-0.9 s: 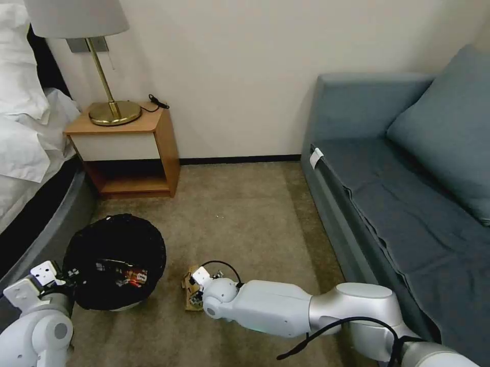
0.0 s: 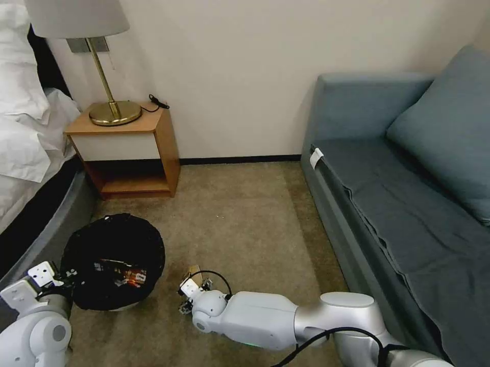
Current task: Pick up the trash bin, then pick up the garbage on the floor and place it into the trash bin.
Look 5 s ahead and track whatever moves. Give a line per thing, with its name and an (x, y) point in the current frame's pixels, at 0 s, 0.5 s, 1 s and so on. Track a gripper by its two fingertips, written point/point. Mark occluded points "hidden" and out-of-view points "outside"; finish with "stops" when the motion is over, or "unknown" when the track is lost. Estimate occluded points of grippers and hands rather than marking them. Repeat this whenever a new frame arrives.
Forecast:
trash bin with black liner: (113, 262) (115, 262) (116, 262) (118, 261) (120, 260) (124, 258) (125, 257) (130, 256) (137, 267) (142, 275) (142, 275)
crumpled brown paper bag: (194, 288) (193, 288) (192, 288) (181, 253) (167, 209) (123, 220) (129, 252) (142, 265) (149, 272) (155, 278) (155, 278)
robot's left gripper: (71, 270)/(72, 269) (73, 270)/(74, 269) (74, 270)/(75, 269) (76, 269)/(77, 269) (74, 268)/(75, 267) (85, 264)/(86, 264) (86, 264)/(87, 263) (94, 266)/(95, 265) (106, 283)/(106, 282) (106, 286)/(110, 283) (89, 274)/(111, 262)
robot's right gripper: (204, 283)/(184, 304) (204, 286)/(193, 297) (201, 293)/(200, 293) (203, 282)/(203, 282) (203, 224)/(203, 224) (144, 220)/(144, 220) (145, 246)/(137, 253) (157, 217)/(130, 236) (169, 207)/(135, 229) (177, 208)/(145, 229) (187, 205)/(154, 224)

